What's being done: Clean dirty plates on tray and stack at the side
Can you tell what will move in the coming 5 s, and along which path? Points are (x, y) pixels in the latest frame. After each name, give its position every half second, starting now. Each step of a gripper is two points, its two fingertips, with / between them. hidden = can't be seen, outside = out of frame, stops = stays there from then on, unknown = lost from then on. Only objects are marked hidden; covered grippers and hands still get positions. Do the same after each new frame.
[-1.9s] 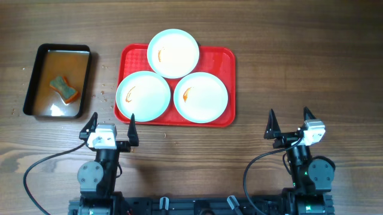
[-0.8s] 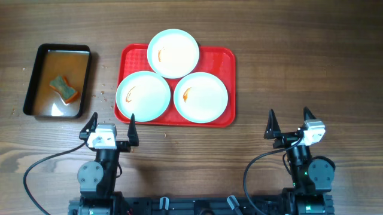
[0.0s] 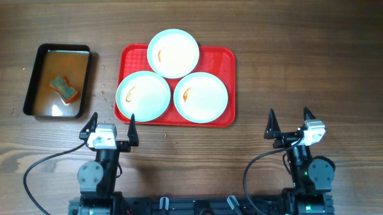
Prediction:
robot's left gripper: (98, 113)/(131, 115) (125, 107)/(150, 128) (62, 65)/(92, 49) (58, 95)/(75, 81) (67, 97)/(73, 92) (60, 86)/(61, 85) (67, 98)/(73, 94) (54, 92)/(72, 76) (59, 104)/(80, 88) (59, 98)/(79, 80) (51, 69)/(51, 69)

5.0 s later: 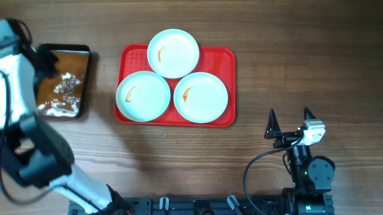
green and orange sponge: hidden hidden (49, 57) (47, 55) (37, 52) (47, 50) (69, 51) (93, 59) (120, 81) (142, 99) (142, 99)
robot's left gripper: (51, 69)/(51, 69) (62, 67)/(62, 67) (52, 63)/(53, 63) (63, 59)/(63, 59) (60, 83)/(60, 83) (60, 82)/(60, 82) (70, 78)/(70, 78) (138, 84)/(138, 84) (133, 100)/(154, 89) (82, 103)/(108, 81) (82, 105)/(107, 83)
robot's right gripper: (272, 110)/(304, 108) (272, 110)/(304, 108) (272, 110)/(304, 108) (272, 110)/(304, 108) (272, 110)/(304, 108) (272, 110)/(304, 108) (272, 110)/(304, 108) (272, 110)/(304, 108) (272, 110)/(304, 108) (269, 109)/(290, 107) (229, 63)/(256, 56)

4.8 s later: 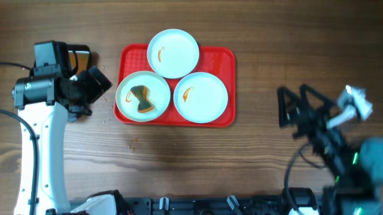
green and orange sponge: (142, 99) (142, 99) (142, 99) (142, 99) (142, 99) (142, 99) (142, 97) (140, 97) (135, 99) (129, 102) (137, 101)
robot's left gripper: (82, 106)/(107, 83) (82, 106)/(107, 84) (82, 105)/(107, 83) (82, 104)/(107, 82) (96, 109)/(117, 89) (121, 102)/(130, 94) (142, 100)/(143, 99) (145, 92)/(145, 92) (119, 102)/(120, 102) (139, 91)/(139, 91) (125, 89)/(125, 89)
robot's right gripper: (280, 85)/(301, 82) (171, 66)/(188, 61) (162, 67)/(173, 63) (160, 87)/(170, 84) (165, 86)/(169, 85) (166, 86)/(166, 86) stops

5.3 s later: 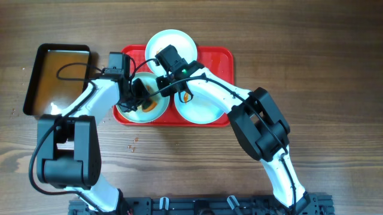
green and orange sponge: (147, 99) (129, 92) (116, 91) (118, 94) (120, 97) stops
pale blue plate: (142, 97) (147, 89) (157, 63) (162, 56) (166, 57) (166, 72) (173, 93) (178, 119) (180, 142) (180, 143) (197, 70)
robot's left gripper: (145, 99)/(145, 99) (113, 101)/(113, 101) (111, 91)/(111, 91) (117, 96)/(117, 96) stops
robot's right gripper: (165, 86)/(165, 86) (165, 86)/(165, 86) (181, 46)/(181, 46) (162, 36)/(162, 36) (175, 54)/(175, 54) (191, 55)/(191, 54) (167, 45)/(167, 45) (191, 68)/(210, 63) (198, 131)/(218, 125) (206, 141)/(210, 140) (219, 81)/(220, 81)

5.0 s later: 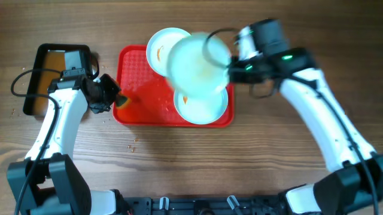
green and orange sponge: (120, 97) (121, 96) (124, 92) (126, 90) (126, 90) (126, 89) (131, 86) (147, 89) (130, 94) (142, 87) (133, 90)
pale blue plate: (199, 65) (267, 49) (262, 59) (260, 64) stops
pale blue plate: (172, 53) (172, 53) (172, 53) (168, 54) (153, 64) (144, 76) (146, 83) (146, 89) (144, 90) stops
robot's left gripper: (117, 95)/(117, 95) (117, 94)/(117, 94) (122, 89)/(122, 89) (124, 89)/(124, 89) (124, 89)/(124, 89) (124, 89)/(124, 89) (123, 83)/(123, 83) (151, 91)/(151, 90) (120, 92)/(120, 92) (139, 88)/(139, 88) (125, 90)/(125, 90)
robot's right gripper: (229, 72)/(229, 72) (283, 73)/(290, 78) (195, 36)/(222, 32) (187, 52)/(200, 52) (175, 72)/(178, 71) (160, 62)/(174, 58) (168, 78)/(168, 78) (169, 80)/(169, 80) (167, 82)/(167, 82) stops

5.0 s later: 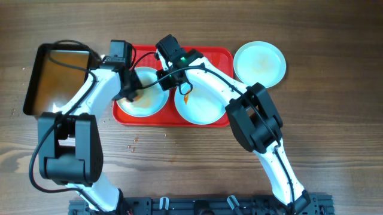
green and orange sponge: (133, 90) (139, 103) (129, 98) (128, 97) (128, 96) (129, 94) (130, 92) (138, 91) (149, 91) (160, 90) (171, 90)
pale blue plate: (142, 92) (144, 93) (152, 85) (176, 42) (197, 29) (245, 33) (260, 64) stops
pale blue plate: (202, 99) (202, 99) (202, 99) (202, 99) (202, 99) (202, 99) (202, 99) (202, 99) (192, 97) (181, 95) (171, 93)
robot's left gripper: (125, 90)/(125, 90) (136, 104)/(136, 104) (126, 95)/(126, 95) (127, 94)/(127, 94) (127, 93)/(127, 93) (127, 91)/(127, 91) (128, 89)/(128, 89) (137, 88)/(137, 88) (137, 87)/(137, 87) (161, 93)/(161, 93) (171, 89)/(171, 89)
robot's right gripper: (166, 82)/(166, 82) (167, 82)/(167, 82) (174, 74)/(174, 74) (198, 15)/(198, 15) (192, 10)/(192, 10) (301, 42)/(301, 42) (252, 69)/(267, 76) (221, 104)/(230, 107) (203, 106)/(206, 106) (195, 97)/(196, 97) (196, 86)/(196, 86)

